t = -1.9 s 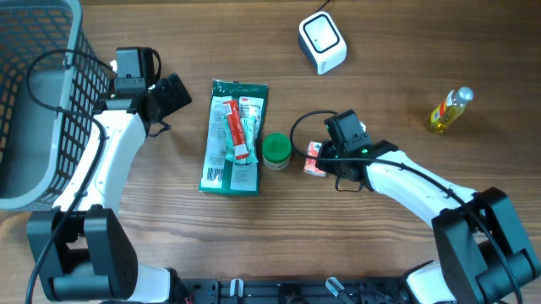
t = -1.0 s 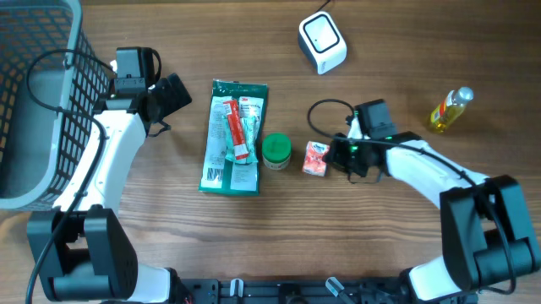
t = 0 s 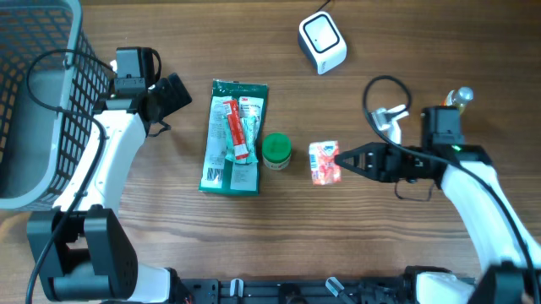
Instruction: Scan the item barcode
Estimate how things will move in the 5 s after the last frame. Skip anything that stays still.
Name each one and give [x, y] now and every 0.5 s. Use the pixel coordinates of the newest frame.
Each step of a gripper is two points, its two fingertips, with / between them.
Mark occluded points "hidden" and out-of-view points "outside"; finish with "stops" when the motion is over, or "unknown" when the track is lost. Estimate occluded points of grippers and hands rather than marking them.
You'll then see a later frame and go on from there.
small pink and white packet: [325, 163] [334, 166] [337, 163] [338, 159] [336, 157] [346, 110] hidden hidden hidden hidden [366, 155]
robot's right gripper: [338, 159]/[338, 159] [350, 161]/[350, 161] [350, 161]/[350, 161] [352, 155]/[352, 155] [340, 164]/[340, 164] [367, 108]/[368, 108] [344, 40]/[344, 40] [333, 20]/[333, 19] [332, 21]/[332, 21] [367, 36]/[367, 36] [372, 149]/[373, 149]

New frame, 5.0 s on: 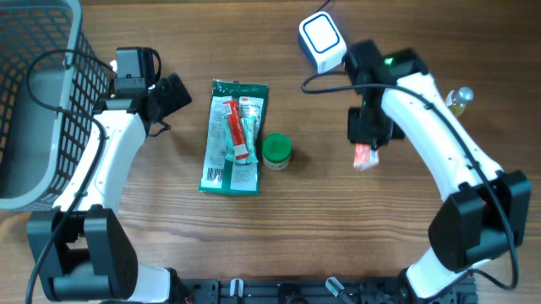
small pink and white packet: [366, 155] [362, 182] [361, 181] [361, 176] [361, 176] [361, 176] [363, 177] [367, 179] [378, 181] [393, 183] [399, 183]
robot's right gripper: [372, 149]/[373, 149] [371, 184]/[371, 184] [368, 172]/[378, 174] [346, 155]/[369, 157] [330, 169]/[344, 171] [336, 170]/[342, 171] [341, 170]/[341, 170] [346, 170]/[346, 170] [372, 176]/[373, 176] [382, 189]/[382, 189] [386, 188]/[387, 188]

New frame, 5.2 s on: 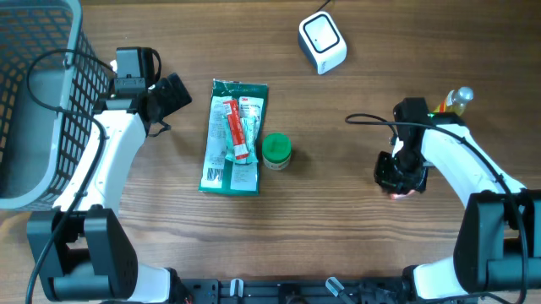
small pink and white packet: [401, 182] hidden [415, 155] hidden hidden [415, 155] hidden hidden hidden hidden hidden
small jar with green lid: [276, 151] [276, 151] [276, 151] [276, 151] [276, 151] [279, 151] [298, 151] [316, 151] [323, 150] [325, 150] [325, 158]
robot's right gripper: [384, 190]/[387, 191] [397, 176]/[399, 177] [393, 140]/[408, 145] [303, 126]/[342, 139] [280, 121]/[323, 132] [257, 128]/[299, 133] [264, 143]/[292, 145] [298, 147]/[324, 150] [312, 141]/[337, 145] [315, 138]/[342, 142] [313, 148]/[341, 150]

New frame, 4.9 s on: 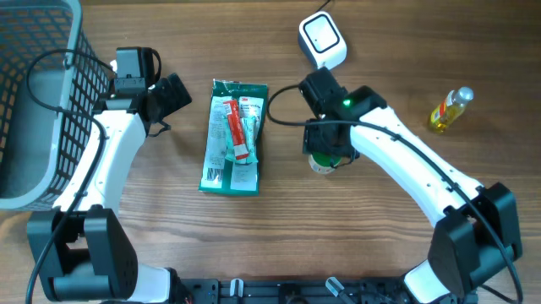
small jar with green lid: [325, 157] [328, 161] [328, 161] [327, 161] [327, 161] [330, 161] [331, 161] stops
robot's right gripper: [313, 145]/[340, 147] [316, 153]/[342, 154] [310, 152]/[350, 153] [309, 147]/[351, 152] [309, 156]/[348, 163] [317, 158]/[347, 163] [314, 158]/[353, 164] [321, 162]/[359, 167] [318, 160]/[356, 166] [317, 156]/[354, 162] [319, 160]/[350, 165]

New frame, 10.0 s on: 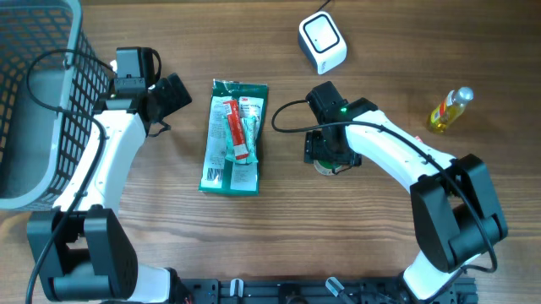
small jar with green lid: [329, 158] [329, 158] [329, 158] [328, 161] [323, 177] [316, 187] [310, 187] [309, 181] [330, 113] hidden hidden
robot's right gripper: [312, 157]/[343, 159] [311, 157]/[343, 159] [313, 158]/[343, 158] [315, 159]/[342, 160] [310, 160]/[334, 166] [297, 184]/[320, 199] [293, 182]/[314, 199] [293, 182]/[314, 199] [309, 119]/[332, 126] [330, 18]/[357, 15] [311, 3]/[335, 1]

